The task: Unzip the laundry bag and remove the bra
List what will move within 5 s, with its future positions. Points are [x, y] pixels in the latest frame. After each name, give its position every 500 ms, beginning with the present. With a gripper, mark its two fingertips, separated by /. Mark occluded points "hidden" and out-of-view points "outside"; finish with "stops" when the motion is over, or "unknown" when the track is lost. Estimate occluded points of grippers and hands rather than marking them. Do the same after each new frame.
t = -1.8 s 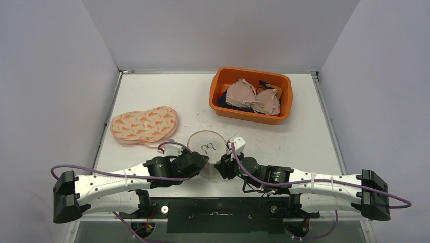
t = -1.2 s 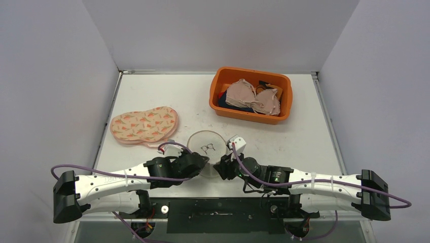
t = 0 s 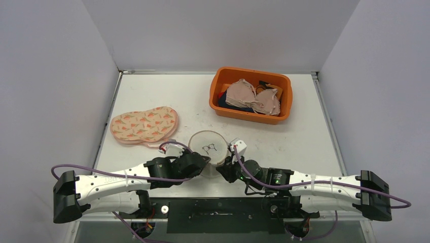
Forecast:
white mesh laundry bag: [208, 152] [214, 152] [230, 148] [233, 148] [232, 148] [232, 148] [231, 148] [228, 149] stops
robot's left gripper: [208, 159]/[208, 158] [211, 160]/[212, 159] [221, 151]/[223, 151] [208, 161]/[219, 156] [214, 166]/[221, 161] [219, 159]/[221, 157] [219, 157]/[219, 156] [214, 153]/[215, 153] [210, 157]/[217, 153] [206, 171]/[217, 165] [209, 169]/[217, 163]
robot's right gripper: [217, 167]/[219, 166] [227, 166]/[229, 165] [230, 169]/[232, 168] [226, 170]/[228, 169] [224, 171]/[226, 170] [224, 171]/[225, 170] [229, 169]/[231, 168] [236, 167]/[238, 166] [236, 167]/[238, 166] [228, 170]/[229, 169] [216, 173]/[218, 172]

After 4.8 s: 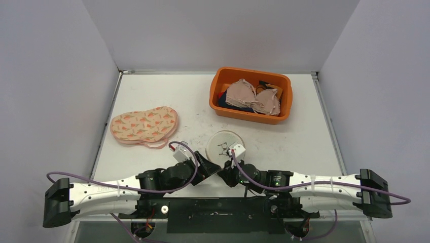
robot's left gripper: [209, 173]/[219, 166] [208, 163]/[213, 159] [210, 160]/[214, 157] [211, 162]/[217, 157] [214, 159]/[215, 158] [212, 158]/[213, 157] [217, 152]/[218, 152] [213, 152]/[224, 147] [208, 169]/[218, 164] [214, 162]/[218, 159] [216, 161]/[217, 160]
robot's right gripper: [218, 173]/[220, 171] [216, 173]/[217, 171] [215, 173]/[217, 171] [215, 172]/[217, 170] [217, 171]/[219, 169] [226, 170]/[227, 169] [230, 170]/[232, 169] [226, 171]/[228, 170] [220, 171]/[222, 170] stops

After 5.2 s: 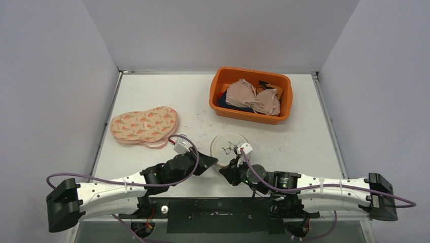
robot's left gripper: [216, 159]/[216, 159] [211, 156]/[212, 156] [209, 153]/[213, 150] [205, 170]/[215, 164] [211, 168]/[218, 163] [215, 162]/[216, 162] [213, 159]/[214, 158] [213, 155]/[213, 155] [205, 161]/[216, 156] [212, 171]/[220, 166] [214, 164]/[217, 162]

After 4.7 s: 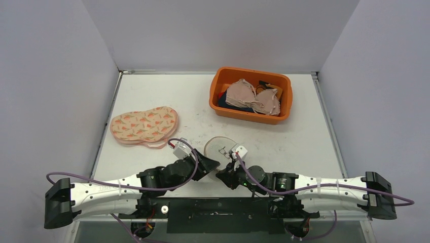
robot's left gripper: [213, 167]/[219, 163] [214, 162]/[215, 161] [211, 160]/[211, 159] [215, 159]/[216, 159] [216, 155]/[223, 153] [208, 170]/[220, 166] [215, 166]/[221, 163] [216, 161]/[217, 161] [212, 158]/[213, 158] [211, 156]/[212, 156] [205, 165]/[216, 158]
robot's right gripper: [216, 174]/[218, 173] [216, 173]/[217, 172] [222, 171]/[223, 170] [228, 172]/[229, 171] [228, 172]/[230, 170] [223, 173]/[225, 171] [219, 173]/[221, 172] [219, 173]/[221, 171] [226, 169]/[227, 168] [230, 168]/[232, 166] [226, 170]/[227, 168]

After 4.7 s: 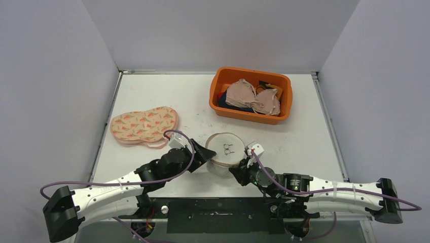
white mesh laundry bag: [225, 154] [223, 152] [222, 151] [222, 151] [221, 152] [221, 153] [222, 154] [222, 151] [221, 146] [219, 142] [214, 145]
robot's left gripper: [205, 159]/[215, 153] [210, 169]/[220, 163] [213, 162]/[216, 159] [214, 158]/[215, 158] [211, 158]/[211, 157] [209, 158]/[210, 157] [211, 159]/[212, 159] [213, 159]/[213, 158] [212, 157]/[213, 156] [204, 160]/[213, 153] [177, 158]/[182, 151]
robot's right gripper: [229, 168]/[231, 167] [219, 171]/[221, 169] [216, 170]/[218, 169] [218, 169]/[220, 168] [224, 169]/[226, 168] [227, 168]/[229, 167] [221, 172]/[235, 164] [233, 166]/[243, 167] [227, 155]/[235, 162] [223, 153]/[224, 154] [216, 147]/[217, 146]

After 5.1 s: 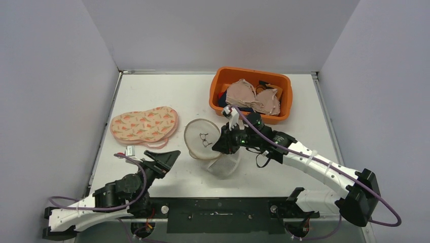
white mesh laundry bag: [212, 147] [216, 156] [217, 156] [219, 156] [219, 156] [216, 155] [203, 150] [208, 154] [212, 159] [216, 163] [215, 163]
robot's left gripper: [173, 157]/[179, 151] [173, 159]/[185, 154] [179, 158]/[195, 157] [191, 154]/[204, 154] [193, 152]/[201, 152] [194, 148]/[195, 148] [203, 138]/[204, 138] [194, 153]/[195, 153] [192, 161]/[193, 161] [188, 161]/[189, 161] [188, 162]/[189, 162]
robot's right gripper: [213, 148]/[214, 147] [228, 160]/[229, 159] [231, 159]/[234, 157] [232, 159]/[235, 157] [233, 159]/[236, 156] [235, 154]/[246, 148] [235, 142]/[246, 137] [235, 150]/[246, 148] [241, 161]/[256, 164] [235, 168]/[248, 169] [220, 169]/[232, 172]

